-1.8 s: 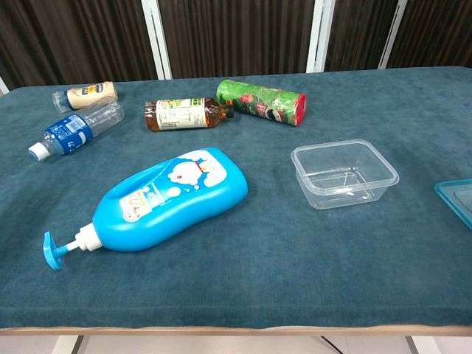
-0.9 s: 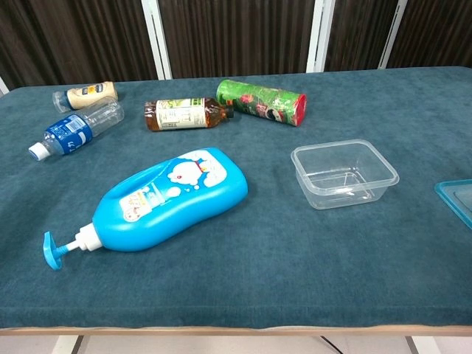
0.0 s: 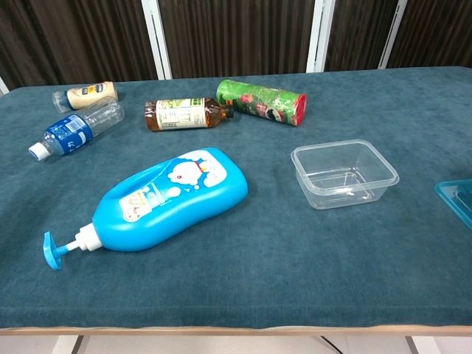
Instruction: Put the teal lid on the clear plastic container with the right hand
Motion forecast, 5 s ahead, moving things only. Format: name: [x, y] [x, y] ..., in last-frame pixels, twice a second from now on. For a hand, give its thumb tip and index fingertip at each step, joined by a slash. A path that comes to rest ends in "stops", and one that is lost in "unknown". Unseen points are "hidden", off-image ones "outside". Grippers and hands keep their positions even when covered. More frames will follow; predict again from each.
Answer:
teal plastic lid: [463, 201] [463, 201] [464, 197] [465, 164] [421, 142] [368, 147] [349, 157] [344, 161] [342, 161] stops
right robot hand: outside outside [471, 235]/[456, 171] [471, 207]/[465, 145] [445, 179]/[397, 115] [395, 180]/[339, 119] [376, 187]/[322, 129] [370, 191]/[317, 133] [369, 187]/[318, 131] [371, 184]/[321, 127] [374, 174]/[326, 128]

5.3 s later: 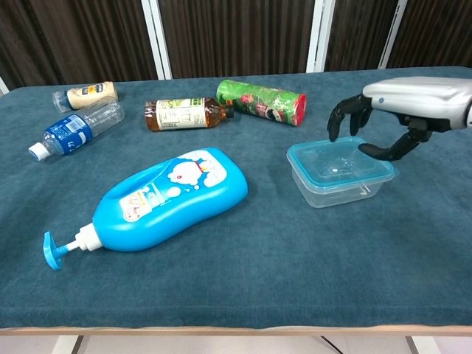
right robot hand: [359, 147]/[333, 140] [344, 161]/[325, 160] [346, 170]/[325, 167] [351, 170]/[330, 167] [349, 169]/[326, 165] [338, 174]/[312, 170] [335, 183]/[308, 178] [336, 189]/[309, 184] [339, 194]/[312, 189] [342, 194]/[315, 189] [344, 194]/[317, 188]

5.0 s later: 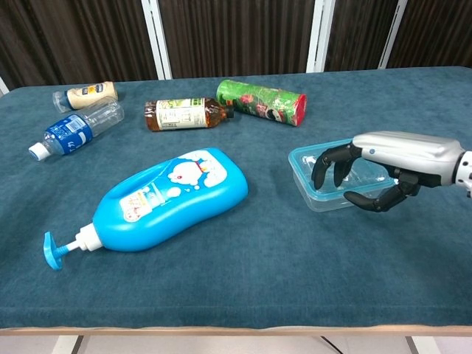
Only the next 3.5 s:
right robot hand: [344, 194]/[317, 188] [342, 170]/[315, 161] [318, 166]/[291, 156] [310, 167]/[285, 157] [316, 171]/[291, 160] [333, 163]/[303, 142] [377, 132]/[333, 77] outside

